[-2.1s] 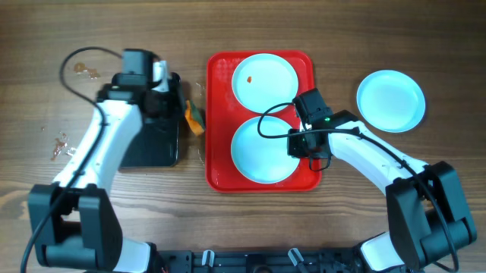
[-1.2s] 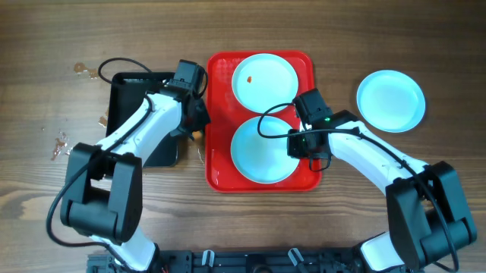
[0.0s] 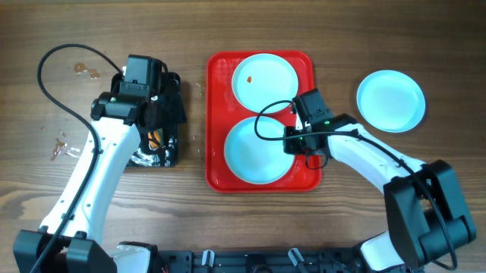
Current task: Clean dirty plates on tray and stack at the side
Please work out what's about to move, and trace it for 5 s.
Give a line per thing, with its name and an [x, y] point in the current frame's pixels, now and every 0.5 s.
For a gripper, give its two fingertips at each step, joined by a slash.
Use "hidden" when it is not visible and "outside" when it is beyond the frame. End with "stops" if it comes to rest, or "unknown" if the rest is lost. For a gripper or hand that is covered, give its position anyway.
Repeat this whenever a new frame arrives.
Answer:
light blue plate: [259, 150] [268, 144] [304, 133] [289, 117] [290, 102] [291, 102] [292, 102] [292, 102] [292, 102] [288, 104] [286, 103]
robot's right gripper: [288, 144]/[292, 145] [298, 142]/[298, 142] [335, 124]/[336, 124] [314, 112]/[314, 111] [310, 94]/[310, 93] [310, 93]/[310, 93] [310, 93]/[310, 93] [310, 93]/[310, 93] [310, 93]/[310, 93] [301, 95]/[301, 95] [305, 93]/[305, 93]

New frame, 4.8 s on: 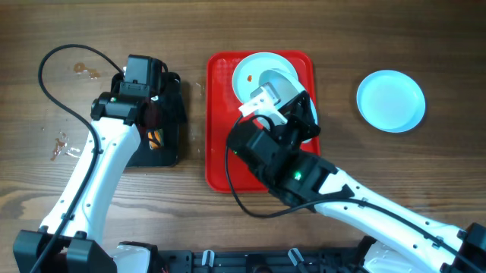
orange and green sponge: [156, 138] [156, 138] [156, 138] [156, 138] [156, 138] [156, 138] [155, 139] hidden [142, 143] [142, 145] [152, 139]
light blue plate: [288, 105] [284, 100] [322, 100] [359, 100] [390, 100] stops
robot's left gripper: [138, 119]/[177, 111] [138, 119]/[177, 111] [138, 119]/[177, 111] [138, 119]/[177, 111] [138, 119]/[177, 111] [150, 121]/[188, 112] [170, 124]/[171, 123] [143, 141]/[143, 141] [138, 127]/[153, 121] [133, 136]/[145, 133] [152, 128]/[152, 128]
robot's right gripper: [306, 93]/[306, 93] [308, 92]/[308, 92] [398, 101]/[399, 101] [431, 110]/[437, 119] [396, 92]/[409, 108] [329, 107]/[348, 113] [330, 108]/[351, 114] [330, 108]/[350, 114] [330, 108]/[350, 114] [330, 110]/[350, 116] [323, 107]/[340, 109]

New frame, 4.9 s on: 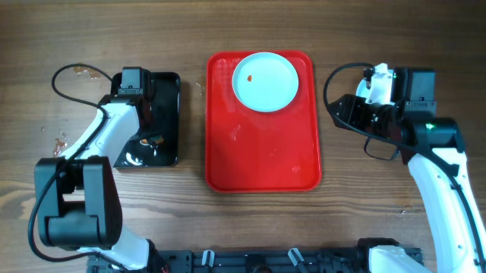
orange and green sponge: [152, 139] [153, 138] [154, 137] [154, 137] [154, 137] [154, 137] [154, 137] [154, 130] [152, 121] [191, 112] [255, 100]
light blue plate: [265, 82] [266, 83] [267, 83] [268, 93] [268, 104] [269, 116] stops
robot's left gripper: [152, 129]/[152, 129] [153, 129]/[153, 129] [153, 129]/[153, 129] [153, 128]/[153, 128] [153, 128]/[153, 128] [153, 128]/[153, 128] [153, 128]/[153, 128] [154, 125]/[154, 125] [146, 107]/[146, 107] [168, 109]/[168, 109] [263, 104]/[263, 104]
robot's right gripper: [329, 108]/[346, 111] [288, 94]/[299, 93] [291, 91]/[299, 93] [297, 120]/[297, 120] [294, 128]/[303, 132] [301, 110]/[309, 110] [302, 119]/[305, 119] [302, 115]/[303, 115] stops

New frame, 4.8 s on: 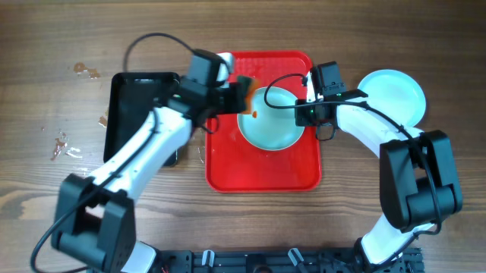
orange and green sponge: [250, 96] [262, 106] [262, 113] [244, 115] [209, 114] [158, 125] [147, 138] stops
light blue plate: [271, 118] [270, 117] [269, 117] [268, 117] [268, 119] [268, 120] [272, 115] [273, 101] [266, 96] stops
robot's left gripper: [239, 96]/[240, 96] [270, 115]/[270, 115] [250, 109]/[250, 109] [234, 99]/[234, 99] [210, 103]/[210, 103] [138, 121]/[138, 121] [127, 128]/[162, 123] stops
robot's right gripper: [302, 116]/[303, 116] [302, 116]/[303, 116] [300, 116]/[301, 116] [299, 117]/[299, 117] [300, 118]/[300, 118] [300, 118]/[300, 118] [309, 112]/[310, 112] [295, 85]/[296, 85] [278, 85]/[279, 84] stops

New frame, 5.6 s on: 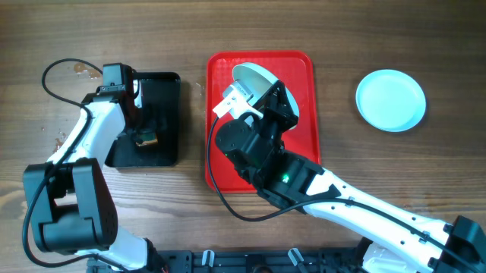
light blue plate: [266, 96] [260, 107] [338, 84] [391, 76] [390, 96] stops
robot's right gripper: [280, 83]/[280, 83] [283, 95]/[283, 95] [372, 77]/[372, 78] [436, 110]/[436, 111] [416, 103]/[427, 118] [373, 96]/[396, 105] [366, 101]/[394, 110] [361, 140]/[396, 145] [340, 142]/[379, 138] stops

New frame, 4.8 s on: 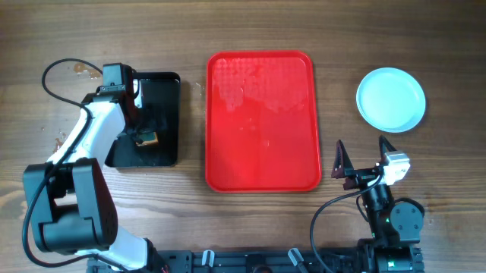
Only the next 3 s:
orange and green sponge: [147, 138] [145, 130] stops
robot's left gripper: [127, 128]/[162, 122] [113, 102]/[157, 99] [81, 128]/[134, 123] [105, 144]/[146, 138] [120, 148]/[157, 142] stops

